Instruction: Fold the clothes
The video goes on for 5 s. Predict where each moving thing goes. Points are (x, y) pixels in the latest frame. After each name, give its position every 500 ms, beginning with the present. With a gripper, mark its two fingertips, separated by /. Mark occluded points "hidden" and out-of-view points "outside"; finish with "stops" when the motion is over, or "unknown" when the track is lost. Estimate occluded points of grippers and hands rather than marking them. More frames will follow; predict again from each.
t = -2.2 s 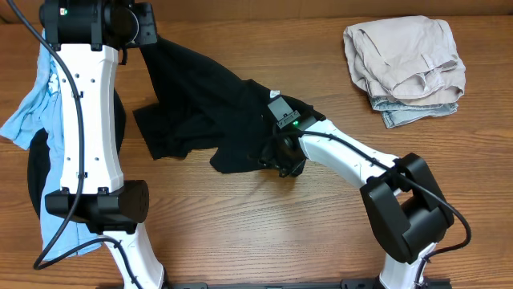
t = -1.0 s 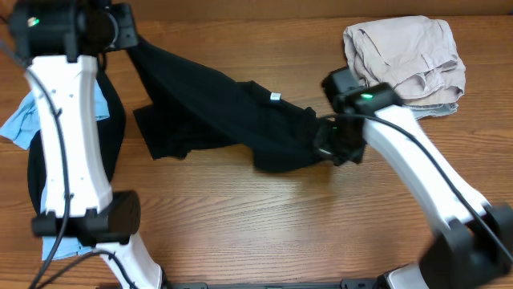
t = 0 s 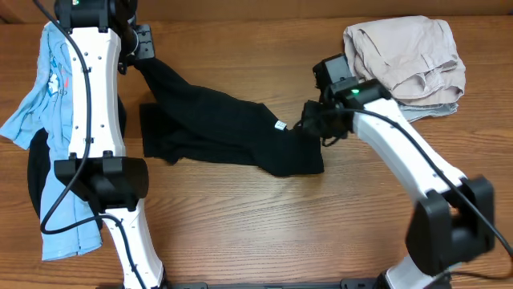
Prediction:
black t-shirt: (223, 128) (223, 128) (223, 128) (223, 128) (223, 128) (225, 116) (236, 68) (219, 98) (211, 120) (212, 124) (212, 124)
robot's left gripper: (137, 59)/(138, 59) (142, 56)/(142, 56) (142, 56)/(143, 56) (142, 56)/(143, 56) (142, 56)/(143, 56) (136, 40)/(136, 40) outside (68, 6)/(68, 6) (94, 27)/(94, 27) (96, 25)/(96, 25) (98, 25)/(98, 25)
robot's right gripper: (315, 131)/(315, 131) (318, 132)/(346, 138) (306, 162)/(333, 165) (310, 174)/(326, 175) (314, 174)/(322, 175) (326, 143)/(326, 143) (401, 76)/(401, 76) (399, 99)/(402, 100) (389, 111)/(389, 111) (314, 131)/(332, 132) (281, 159)/(299, 161)

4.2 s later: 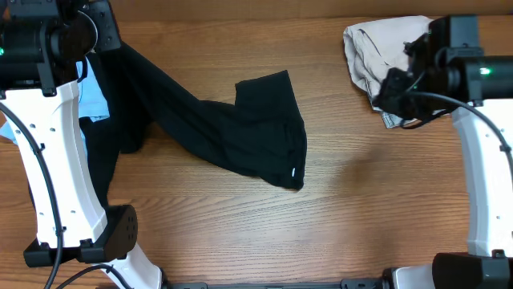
black t-shirt: (212, 124) (212, 124) (212, 124) (212, 124) (218, 113) (232, 104) (242, 128) (252, 153) (263, 153) (263, 132) (255, 115)
robot's left gripper: (94, 26)/(94, 26) (97, 25)/(97, 25) (98, 25)/(98, 25) (98, 25)/(99, 25) (96, 15)/(96, 15) outside outside outside (14, 66)/(15, 66) (105, 35)/(106, 35) (126, 20)/(126, 20)
robot's right gripper: (377, 106)/(381, 108) (289, 152)/(308, 152) (279, 161)/(297, 164) (276, 162)/(281, 163) (292, 150)/(292, 150) (408, 60)/(408, 60) (442, 53)/(442, 53) outside outside (430, 40)/(430, 40) (376, 33)/(376, 33)

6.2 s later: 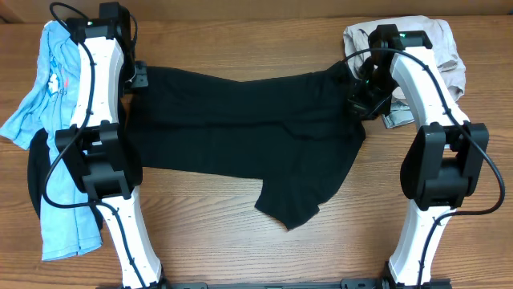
robot's left gripper: (121, 95)/(138, 93) (106, 87)/(142, 83) (111, 35)/(162, 33) (95, 82)/(153, 74) (116, 120)/(160, 103) (116, 151)/(140, 132) (125, 165)/(139, 149) (127, 167)/(134, 159) (132, 162)/(132, 162) stops
robot's right gripper: (350, 120)/(358, 122) (351, 109)/(367, 113) (383, 84)/(408, 89) (365, 111)/(388, 114) (337, 146)/(357, 152) (321, 158)/(339, 165) (319, 156)/(338, 163) (310, 164)/(329, 170) (314, 195)/(333, 201) (306, 217)/(323, 221) (310, 222)/(316, 223)

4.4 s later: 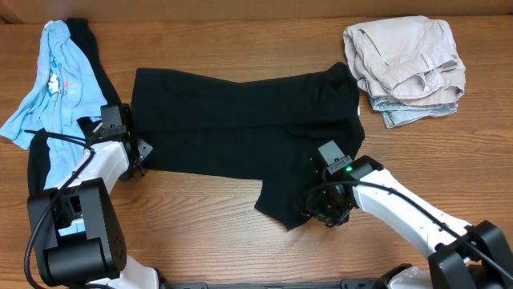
black t-shirt: (255, 134) (255, 134) (252, 131) (248, 113) (249, 109) (250, 108) (250, 108) (250, 108) (250, 108) (250, 108) (246, 109)
robot's left gripper: (132, 162)/(132, 162) (133, 162)/(133, 162) (135, 170)/(135, 170) (125, 145)/(126, 145) (121, 118)/(122, 118) (113, 111)/(138, 95) (122, 99)/(157, 92) (121, 93)/(155, 91) (118, 94)/(152, 92) (126, 103)/(156, 101) (141, 107)/(148, 106)
robot's right gripper: (306, 216)/(324, 220) (307, 221)/(319, 224) (325, 208)/(326, 208) (340, 140)/(340, 140) (330, 95)/(330, 95) (327, 91)/(338, 93) (319, 90)/(346, 94) (320, 103)/(347, 106) stops

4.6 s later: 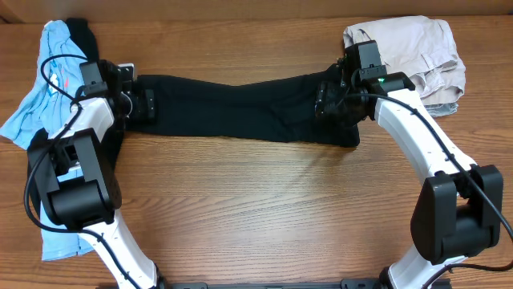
black t-shirt: (250, 108) (245, 109) (240, 110) (236, 111) (252, 112) (259, 112) stops
robot's left gripper: (128, 105)/(156, 102) (146, 111)/(146, 111) (125, 92)/(125, 92) (155, 86)/(155, 86) (205, 98)/(205, 98) (242, 106)/(249, 108) (219, 102)/(253, 109) (186, 85)/(222, 86) stops
robot's right gripper: (319, 105)/(346, 109) (320, 108)/(346, 111) (323, 121)/(349, 125) (321, 122)/(351, 125) (321, 123)/(352, 127) (320, 123)/(353, 127) (325, 121)/(358, 126) (317, 104)/(350, 104) (307, 111)/(336, 110) (293, 111)/(314, 115) (284, 107)/(297, 110)

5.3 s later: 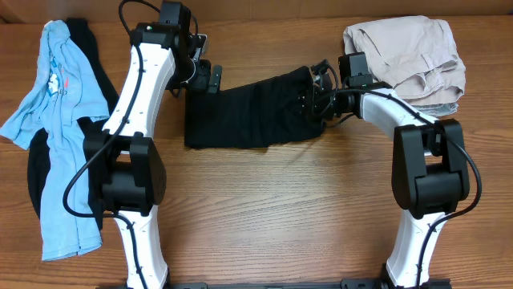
black t-shirt: (259, 112) (304, 122) (301, 127) (278, 134) (273, 137) (273, 136) (273, 136) (269, 137) (261, 138) stops
robot's left gripper: (183, 86)/(219, 88) (175, 86)/(212, 89) (168, 86)/(205, 89) (168, 86)/(205, 89) (168, 84)/(205, 87) (168, 83)/(205, 86) (167, 83)/(204, 86) (135, 80)/(173, 77) (113, 80)/(149, 72) stops
robot's right gripper: (291, 109)/(293, 110) (348, 127)/(349, 127) (320, 113)/(321, 113) (250, 147)/(272, 142) (249, 116)/(278, 110) (260, 108)/(282, 103) (274, 102)/(286, 100) (273, 108)/(273, 108) (226, 138)/(228, 137) (244, 148)/(268, 143) (279, 155)/(301, 149)

